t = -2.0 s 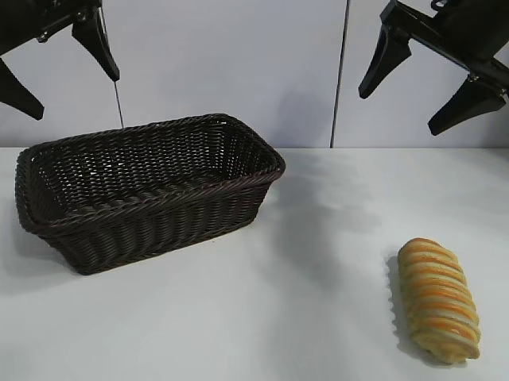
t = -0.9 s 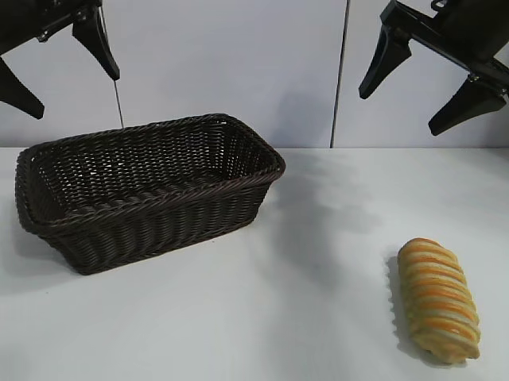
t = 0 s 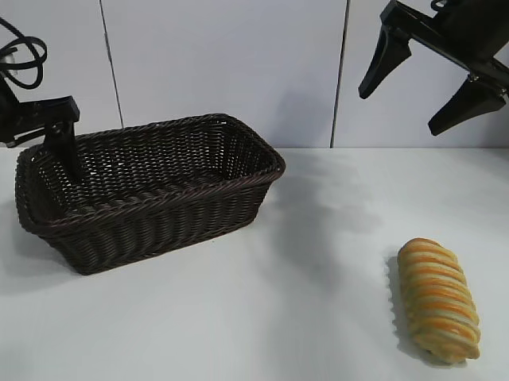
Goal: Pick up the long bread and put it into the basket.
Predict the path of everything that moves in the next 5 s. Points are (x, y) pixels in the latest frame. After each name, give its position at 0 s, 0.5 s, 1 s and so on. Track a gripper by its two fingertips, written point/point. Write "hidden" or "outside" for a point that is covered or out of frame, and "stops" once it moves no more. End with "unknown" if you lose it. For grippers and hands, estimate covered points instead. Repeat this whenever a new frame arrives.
dark wicker basket: (150, 192) (149, 192) (145, 188) (147, 187) (166, 196) (185, 205) (184, 208) stops
left gripper: (0, 211)/(79, 183) (4, 241)/(85, 214) (22, 213)/(62, 200) (42, 196)/(52, 192) (63, 205)/(73, 202) (83, 215)/(94, 212) (55, 198)/(121, 183) (6, 120)/(52, 103) outside outside outside

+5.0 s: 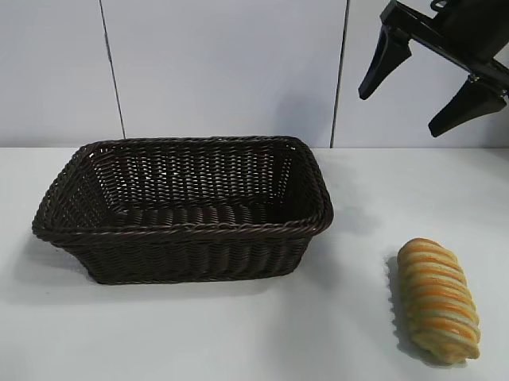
right gripper: (362, 98)/(433, 135) (362, 99)/(433, 135) (363, 100)/(433, 136) (363, 100)/(433, 136) (363, 101)/(433, 136) (392, 101)/(465, 133) (438, 116)/(507, 140) (445, 188)/(507, 207) (427, 237)/(507, 252) (399, 269)/(485, 284) (420, 284)/(464, 292)

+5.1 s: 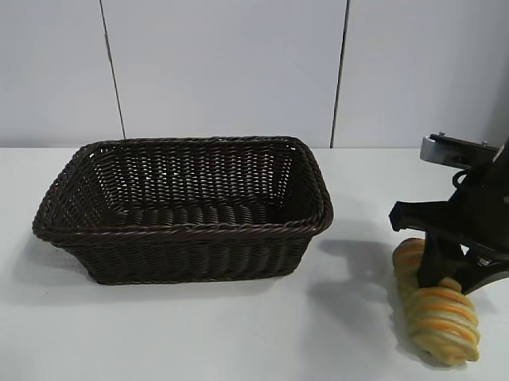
long striped bread: (436, 302) (452, 237) (435, 148) (330, 135) (237, 150) (214, 180) (211, 201) (208, 210) stops
right gripper: (425, 286)/(461, 292) (443, 222)/(472, 225) (427, 133)/(457, 135) (323, 123)/(347, 124) (232, 143)/(248, 136) (206, 179)/(219, 167) (199, 190)/(223, 169) (193, 181)/(233, 146) (245, 142)/(297, 119) (306, 98)/(368, 91) (401, 68)/(468, 66)

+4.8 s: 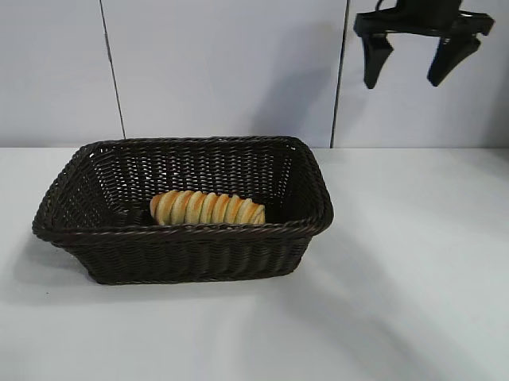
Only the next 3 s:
right gripper: (370, 88)/(433, 85) (436, 46)/(505, 45) outside outside outside outside outside

